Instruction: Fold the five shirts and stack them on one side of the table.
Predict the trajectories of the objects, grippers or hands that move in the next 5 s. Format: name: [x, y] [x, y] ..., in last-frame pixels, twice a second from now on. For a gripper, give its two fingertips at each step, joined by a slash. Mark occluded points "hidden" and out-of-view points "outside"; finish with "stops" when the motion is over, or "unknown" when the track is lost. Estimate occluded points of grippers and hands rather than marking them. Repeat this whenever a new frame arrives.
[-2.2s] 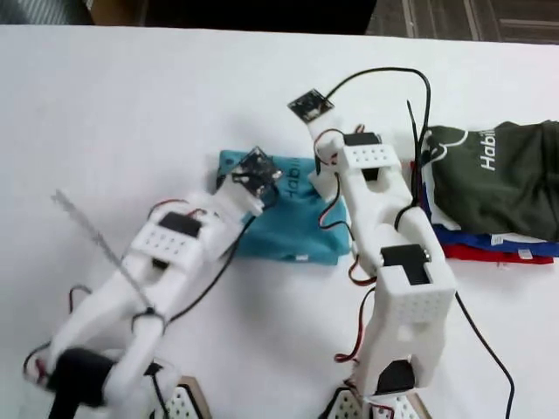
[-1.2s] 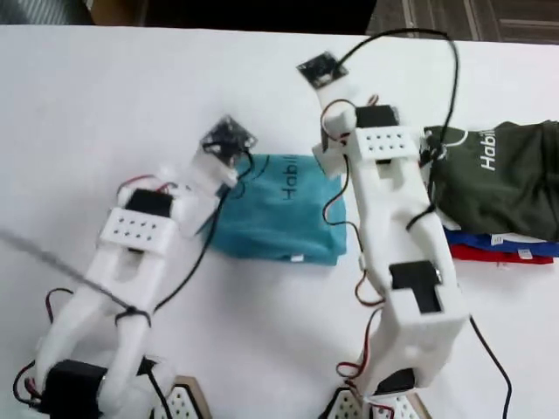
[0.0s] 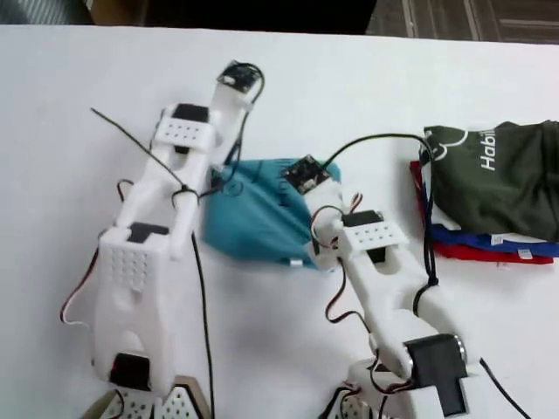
teal shirt: [273, 211] [274, 211] [274, 211] [274, 211] [273, 211] [268, 211] [268, 209] [279, 205] [334, 169] [409, 151] [449, 156]
left gripper: [220, 165]/[228, 168] [213, 139]/[221, 142] [189, 115]/[198, 117] [155, 112]/[165, 114] [144, 115]/[155, 117] [143, 191]/[154, 193] [135, 217]/[145, 220] [136, 220]/[146, 222] [144, 239]/[154, 241] [150, 253]/[160, 255] [151, 254]/[161, 257]
right gripper: [309, 242]/[318, 238] [315, 232]/[331, 226] [320, 207]/[351, 197] [307, 181]/[344, 174] [303, 183]/[340, 178] [296, 188]/[320, 184] [299, 189]/[310, 186] [314, 180]/[325, 179] [355, 145]/[365, 144] [423, 125]/[432, 122] [472, 131]/[481, 128]

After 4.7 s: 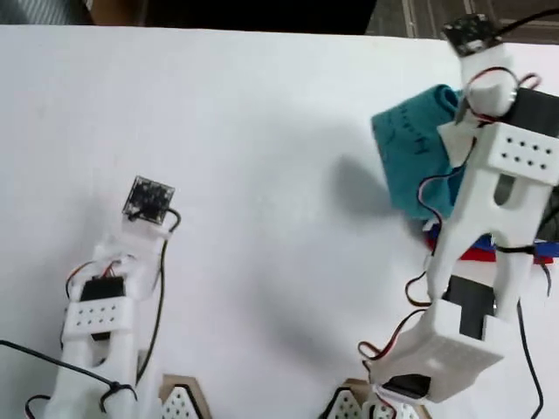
teal shirt: [436, 155] [458, 157] [479, 159] [496, 159] stops
right gripper: [452, 125]/[462, 122] [485, 135]/[494, 132] [517, 145]/[527, 142] [543, 146]/[554, 144] [505, 130]/[532, 126] [515, 157]/[546, 156] [526, 164]/[554, 166] [533, 163]/[557, 168] [541, 164]/[557, 174] [549, 165]/[557, 179] [531, 188]/[552, 191]

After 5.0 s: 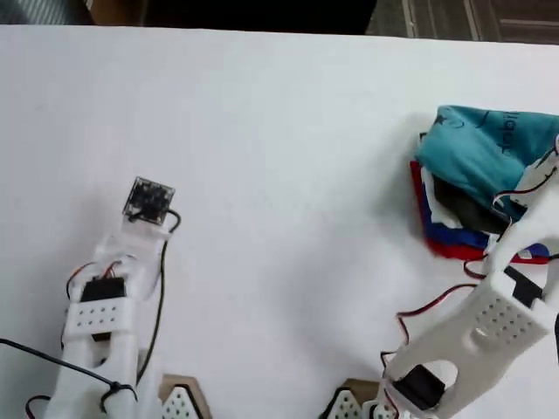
teal shirt: [499, 159] [498, 159] [497, 159] [496, 158] [493, 158] [489, 157] stops
right gripper: [531, 188]/[552, 191] [531, 183]/[551, 187] [515, 183]/[539, 188] [509, 188]/[530, 192] [504, 183]/[524, 187] [500, 178]/[518, 183] [501, 172]/[516, 176] [504, 169]/[518, 172] stops

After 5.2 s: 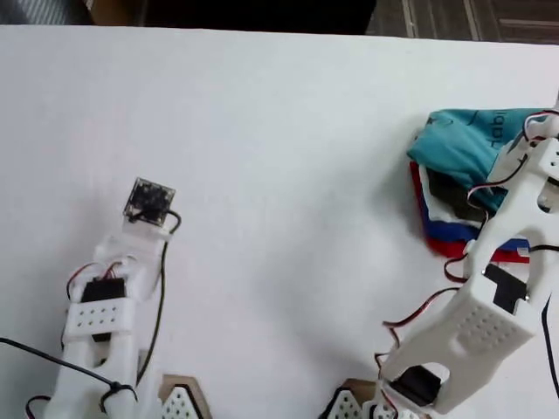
teal shirt: [485, 157] [483, 157] [506, 153] [509, 158] [511, 161] [511, 163] stops
right gripper: [500, 169]/[517, 173] [507, 168]/[517, 170] [550, 161]/[557, 164] [554, 173]/[557, 177] [539, 166]/[546, 171] [464, 151]/[485, 154] [455, 147]/[474, 149] [477, 147]/[492, 148] [465, 148]/[484, 148] [455, 148]/[476, 147] [471, 145]/[488, 144]

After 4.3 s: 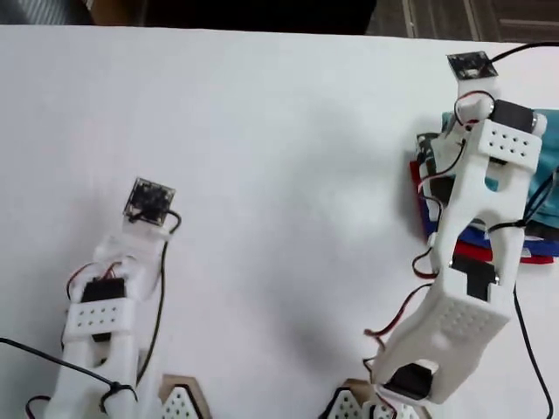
left gripper: [151, 254]/[161, 257] [151, 254]/[161, 257] [151, 254]/[161, 257] [151, 254]/[161, 257] [152, 255]/[162, 258] [153, 256]/[162, 258] [154, 257]/[163, 259] [152, 255]/[162, 258] [146, 258]/[155, 261] [142, 294]/[152, 297] [145, 296]/[155, 296]
right gripper: [448, 149]/[471, 148] [464, 146]/[483, 145] [481, 143]/[495, 143] [497, 140]/[507, 140] [509, 146]/[519, 145] [521, 152]/[531, 151] [533, 158]/[543, 157] [515, 152]/[534, 150] [438, 162]/[457, 160] [367, 279]/[378, 276] [357, 292]/[367, 288]

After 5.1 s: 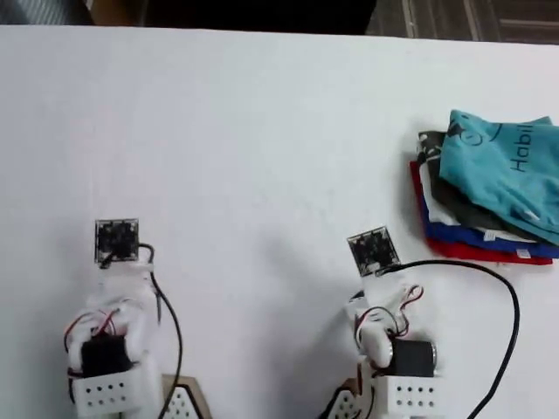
left gripper: [145, 296]/[155, 296] [157, 296]/[167, 297] [169, 295]/[179, 297] [176, 295]/[186, 298] stops

